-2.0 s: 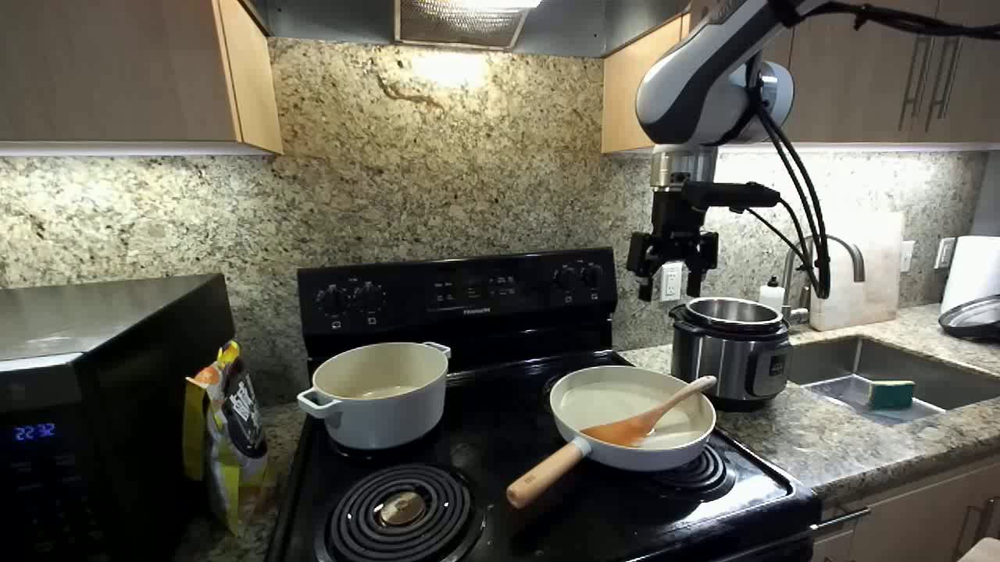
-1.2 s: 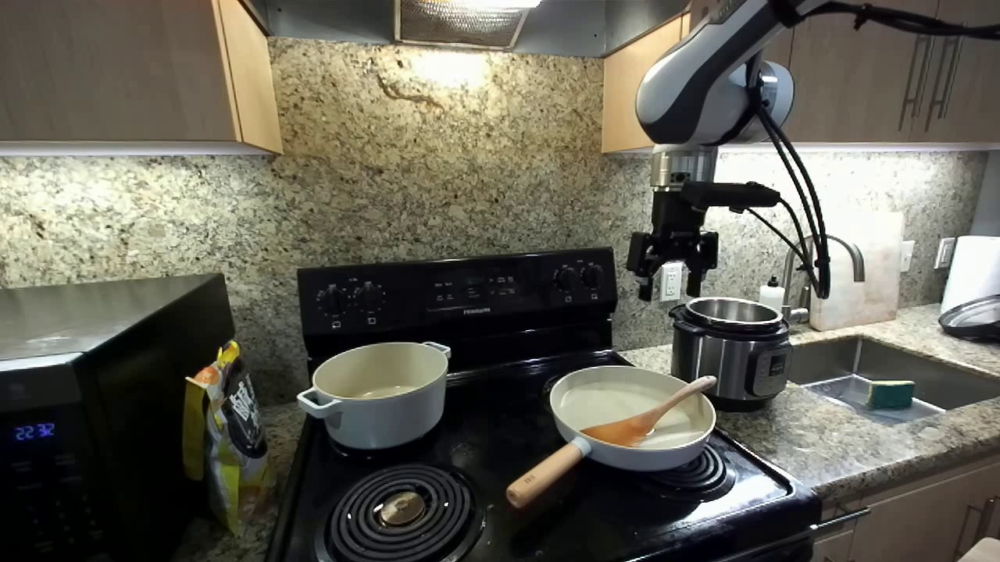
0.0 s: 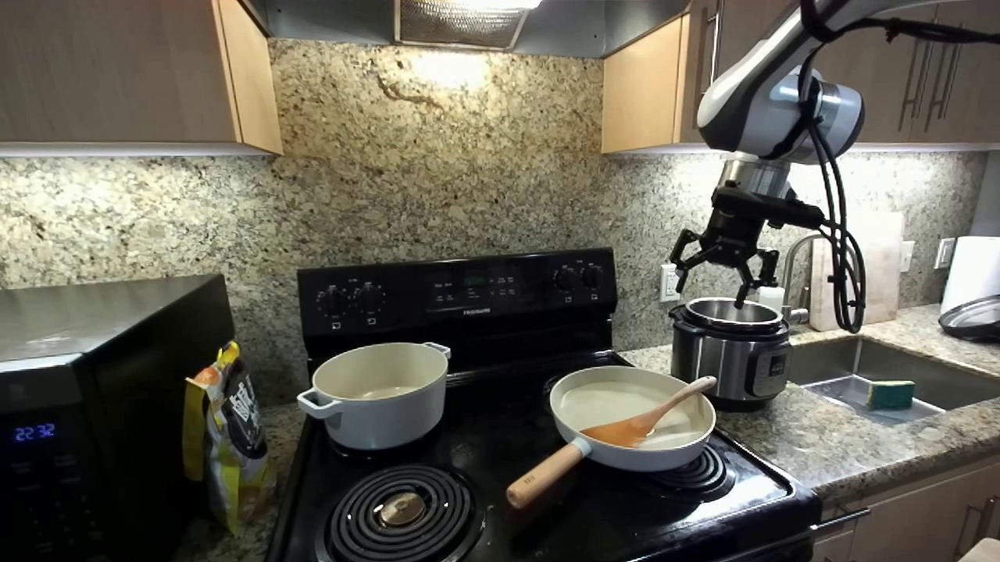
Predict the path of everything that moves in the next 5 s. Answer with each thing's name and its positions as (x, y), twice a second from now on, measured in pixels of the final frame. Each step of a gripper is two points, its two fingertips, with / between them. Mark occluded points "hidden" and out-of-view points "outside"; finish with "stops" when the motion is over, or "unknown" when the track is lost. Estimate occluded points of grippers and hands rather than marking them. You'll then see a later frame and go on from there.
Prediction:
wooden spatula: (641, 420) (641, 420) (641, 420) (641, 420) (641, 420) (641, 420) (641, 420) (641, 420) (643, 421) (648, 418) (663, 409)
gripper: (735, 307)/(681, 294) (720, 317)/(669, 298) (718, 361)/(667, 340) (734, 373)/(686, 347) (749, 377)/(702, 349) (741, 381)/(698, 354) (731, 392)/(688, 367) (727, 403)/(690, 382) (717, 397)/(701, 388) (713, 385)/(700, 378) (720, 360)/(706, 354)

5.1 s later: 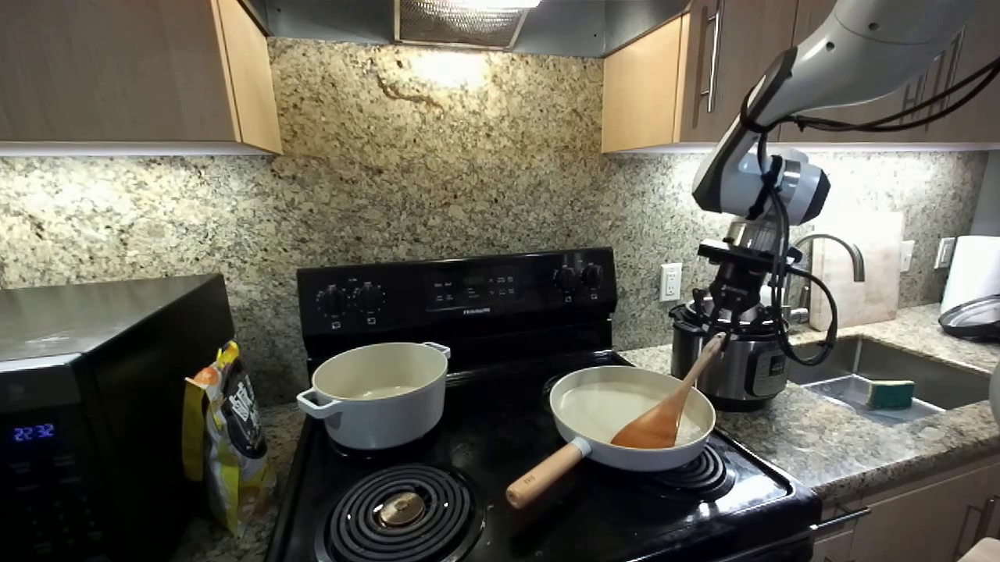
wooden spatula: (667, 406) (683, 402) (690, 398) (675, 390) (650, 387) (647, 391) (660, 398) (673, 405) (684, 388) (673, 372) (647, 367)
gripper: (722, 352)/(708, 347) (735, 336)/(721, 331) (751, 335)/(737, 330) (742, 329)/(730, 324) (717, 324)/(705, 319) (685, 333)/(673, 329) (702, 351)/(689, 346) (739, 349)/(727, 344) (757, 331)/(745, 325) (745, 316)/(734, 310) (711, 309)/(701, 304)

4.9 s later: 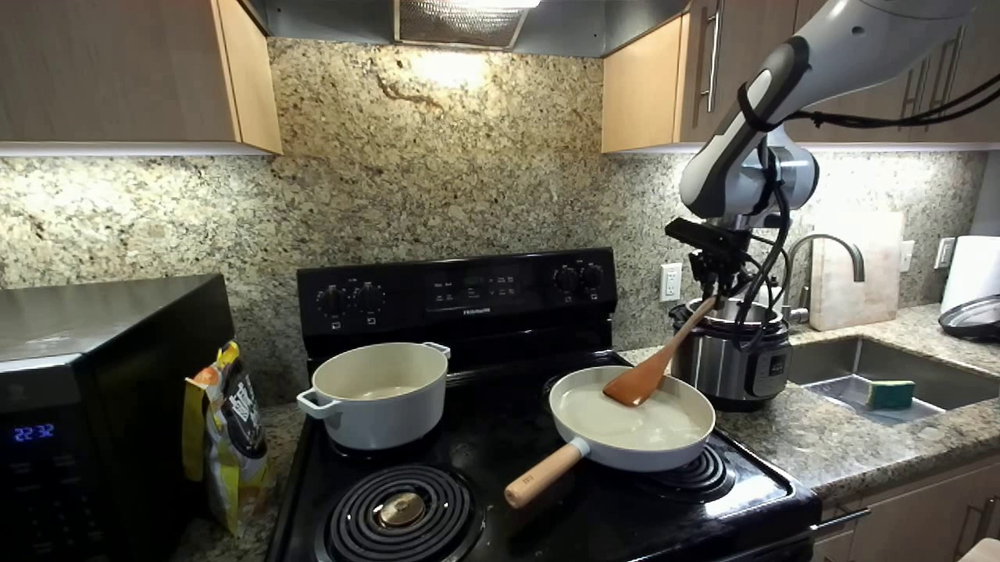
wooden spatula: (652, 365) (627, 377) (629, 391) (647, 401) (670, 395) (679, 382) (667, 367) (640, 374) (618, 384) (620, 403) (638, 409)
gripper: (717, 309)/(706, 303) (685, 317)/(674, 311) (690, 333)/(679, 328) (710, 340)/(697, 335) (732, 333)/(719, 328) (745, 321)/(733, 315) (728, 305)/(717, 300) (689, 307)/(678, 303) (667, 316)/(656, 313) (668, 338)/(656, 335) (690, 349)/(678, 346)

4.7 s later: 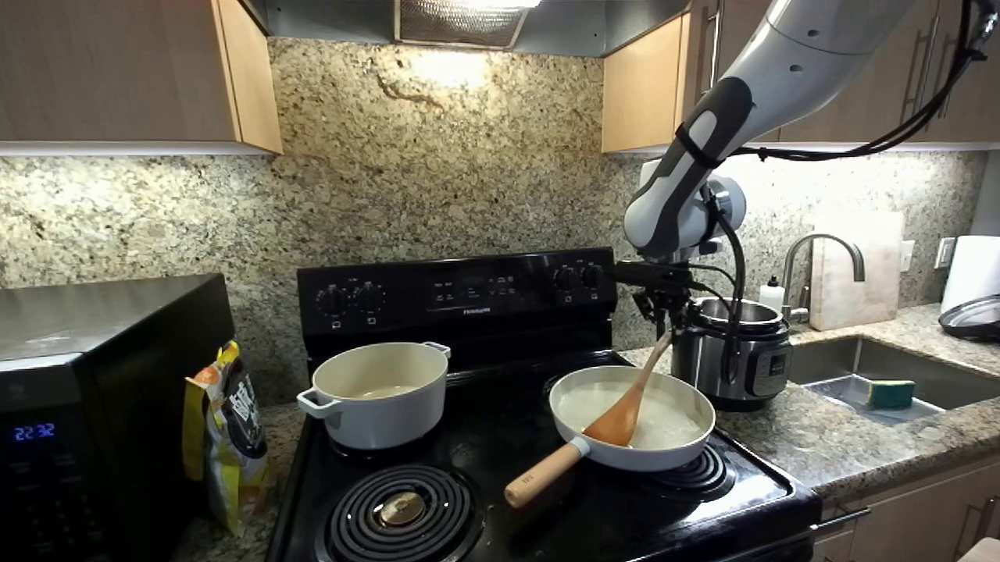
wooden spatula: (627, 409) (644, 409) (654, 393) (648, 375) (628, 375) (621, 388) (624, 401) (638, 408) (653, 404) (649, 400) (634, 398)
gripper: (674, 343)/(662, 340) (696, 348)/(684, 345) (712, 333)/(700, 330) (703, 308)/(692, 305) (675, 304)/(664, 301) (662, 322)/(651, 320) (660, 338)/(649, 336) (680, 348)/(668, 346) (696, 339)/(684, 337) (687, 324)/(675, 323) (668, 323)/(656, 322)

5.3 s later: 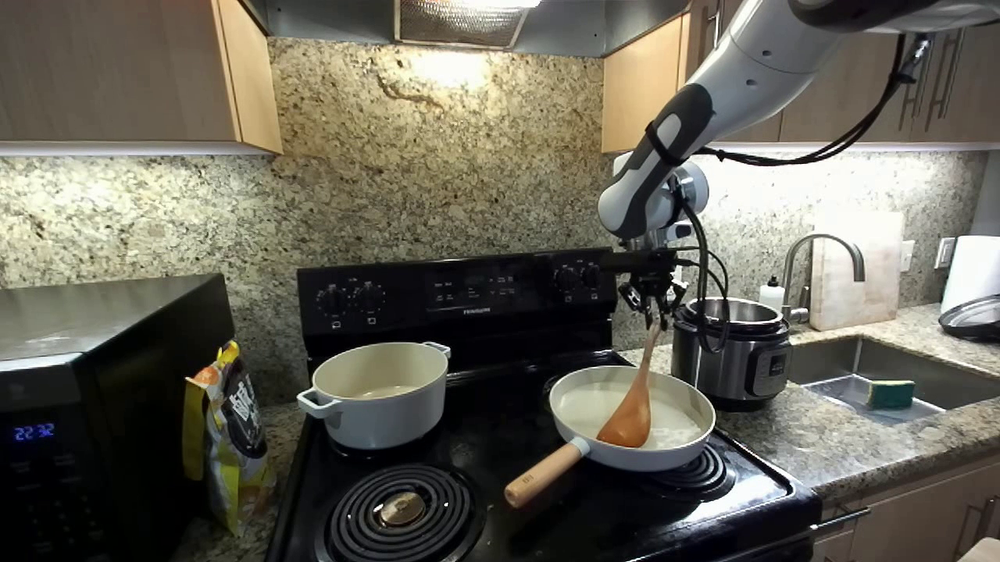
wooden spatula: (631, 404) (645, 409) (661, 406) (662, 402) (645, 393) (609, 380) (603, 401) (619, 414) (630, 409) (639, 389) (625, 377)
gripper: (664, 329)/(652, 328) (676, 339)/(664, 338) (691, 338)/(678, 338) (693, 333)/(680, 332) (678, 320)/(666, 319) (653, 314)/(642, 312) (648, 341)/(638, 337) (669, 365)/(658, 361) (689, 356)/(678, 351) (702, 337)/(692, 332) (689, 324)/(679, 319)

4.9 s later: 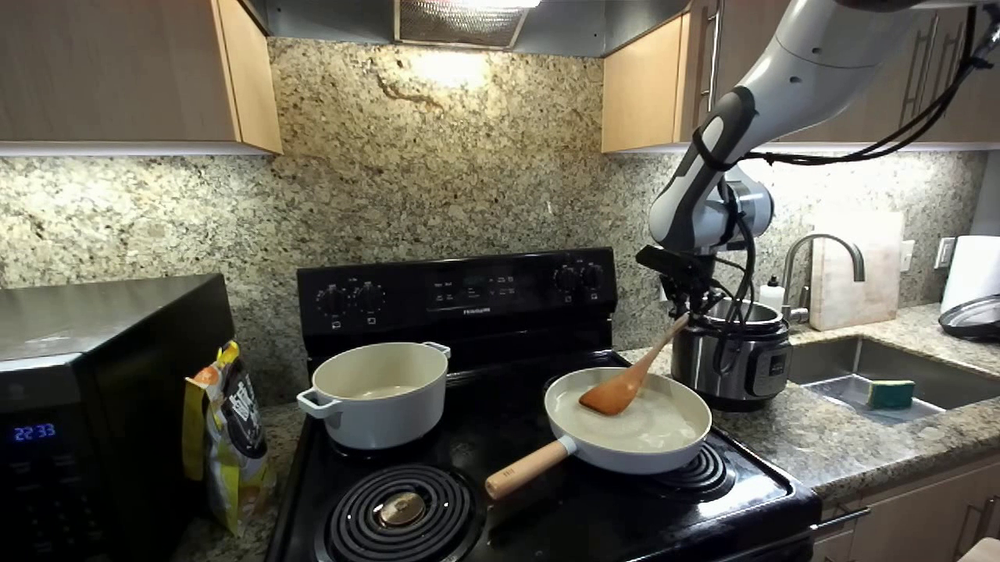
wooden spatula: (627, 376) (616, 386) (606, 395) (612, 407) (630, 404) (648, 392) (641, 384) (622, 379) (610, 391) (616, 407) (636, 412)
gripper: (691, 326)/(681, 321) (671, 320)/(662, 316) (668, 346)/(659, 341) (693, 374)/(684, 368) (715, 378)/(706, 370) (737, 361)/(729, 353) (724, 331)/(716, 324) (691, 319)/(682, 315) (672, 333)/(663, 328) (680, 351)/(670, 347) (704, 356)/(692, 351)

